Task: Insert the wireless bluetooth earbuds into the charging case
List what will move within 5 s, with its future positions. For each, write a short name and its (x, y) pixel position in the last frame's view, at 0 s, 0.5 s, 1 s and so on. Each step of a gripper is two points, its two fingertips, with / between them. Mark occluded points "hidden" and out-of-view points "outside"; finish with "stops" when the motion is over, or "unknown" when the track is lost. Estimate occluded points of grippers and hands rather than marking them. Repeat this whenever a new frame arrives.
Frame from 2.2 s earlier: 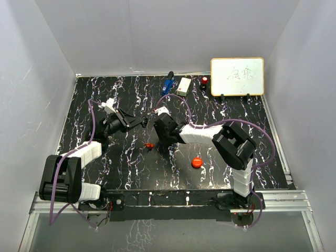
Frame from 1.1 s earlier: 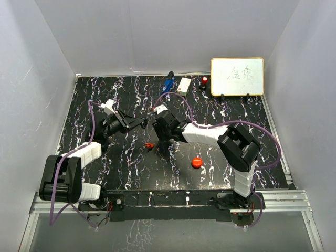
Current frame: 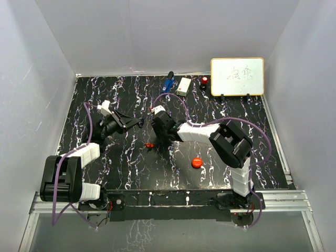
black charging case: (141, 123) (141, 123) (141, 123) (141, 122) (147, 120) (157, 117) (163, 112) (165, 110) (166, 110) stops
black earbud: hidden hidden hidden hidden (169, 115) (168, 111) (168, 107) stops
robot's left gripper: (139, 121)/(139, 120) (139, 121)/(139, 120) (138, 121)/(139, 120) (139, 121)/(140, 120) (147, 120)/(147, 119) (155, 116)/(155, 115) (160, 110)/(160, 109) (161, 110)/(161, 108) stops
robot's right gripper: (159, 136)/(163, 134) (159, 135)/(162, 133) (160, 134)/(162, 133) (163, 132)/(164, 131) (168, 111)/(170, 110) (169, 109)/(170, 109) (169, 105)/(169, 105) stops

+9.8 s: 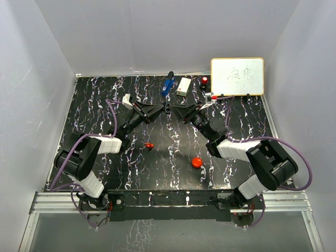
black charging case: (167, 108) (167, 108) (168, 107) (163, 108) (151, 110) (142, 113) (138, 116) stops
black earbud: (168, 106) (168, 106) (168, 105) (164, 106) (151, 108) (142, 111) (138, 114) stops
robot's left gripper: (164, 107)/(164, 106) (164, 107)/(164, 106) (164, 108)/(164, 107) (165, 107)/(165, 106) (144, 108)/(144, 106) (138, 113)/(138, 111) (134, 115)/(134, 113) stops
robot's right gripper: (171, 106)/(174, 105) (170, 107)/(173, 106) (170, 108)/(172, 106) (170, 108)/(172, 107) (167, 111)/(171, 110) (150, 138)/(155, 136) (151, 153)/(157, 150) (152, 152)/(158, 149) (152, 150)/(158, 147) (152, 145)/(159, 143) (150, 143)/(156, 140)

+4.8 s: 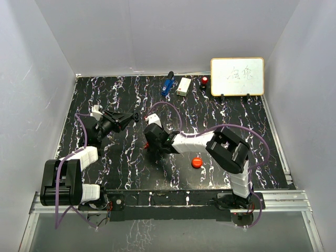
robot's right gripper: (151, 144)/(157, 141) (150, 142)/(156, 139) (148, 142)/(155, 139) (148, 148)/(154, 146) (148, 149)/(153, 147) (147, 150)/(152, 148) (145, 149)/(150, 148) (146, 149)/(149, 147) stops

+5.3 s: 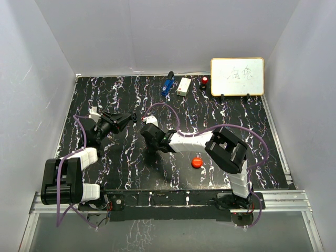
black charging case: (134, 118) (135, 118) (138, 118) (155, 121) (158, 121) (161, 121) (163, 121) stops
black earbud: (135, 115) (135, 115) (138, 115) (156, 120) (159, 120) (162, 120) (164, 120) stops
robot's left gripper: (131, 117)/(131, 115) (131, 117)/(131, 115) (135, 117)/(135, 115) (152, 120)/(152, 119) (156, 120)/(156, 119) (158, 120)/(158, 119) (160, 120)/(159, 118) stops
robot's right gripper: (149, 147)/(150, 146) (149, 147)/(150, 146) (160, 126)/(161, 126) (168, 113)/(169, 112) (167, 111)/(168, 110) (166, 114)/(167, 113) (168, 114)/(168, 113) (167, 114)/(168, 114) stops

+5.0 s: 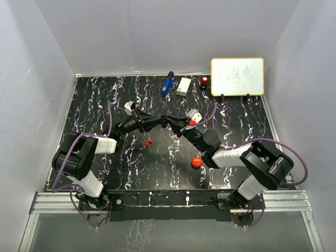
black charging case: (164, 122) (164, 122) (164, 121) (164, 121) (164, 120) (164, 120) (165, 119) (164, 119) (164, 114) (167, 111) (170, 112)
black earbud: (165, 120) (165, 120) (165, 120) (165, 120) (165, 119) (165, 119) (166, 118) (165, 118) (165, 113) (168, 110) (171, 111)
black earbud: (165, 117) (165, 117) (165, 118) (165, 118) (165, 118) (165, 118) (166, 117) (165, 117) (165, 112) (168, 109) (170, 110)
robot's left gripper: (161, 121)/(161, 119) (161, 121)/(161, 119) (161, 120)/(161, 118) (161, 119)/(161, 118) (161, 119)/(161, 117) (161, 119)/(161, 117) (162, 118)/(161, 116) (162, 118)/(161, 117) (161, 114)/(161, 113) (163, 109)/(162, 107) (167, 111)/(167, 110)
robot's right gripper: (167, 117)/(167, 116) (167, 117)/(167, 116) (167, 118)/(168, 117) (167, 119)/(169, 117) (169, 116)/(174, 111) (169, 118)/(174, 114) (169, 118)/(174, 114) (170, 116)/(176, 113) (173, 116)/(180, 112) (169, 124)/(179, 119) (167, 120)/(178, 115)

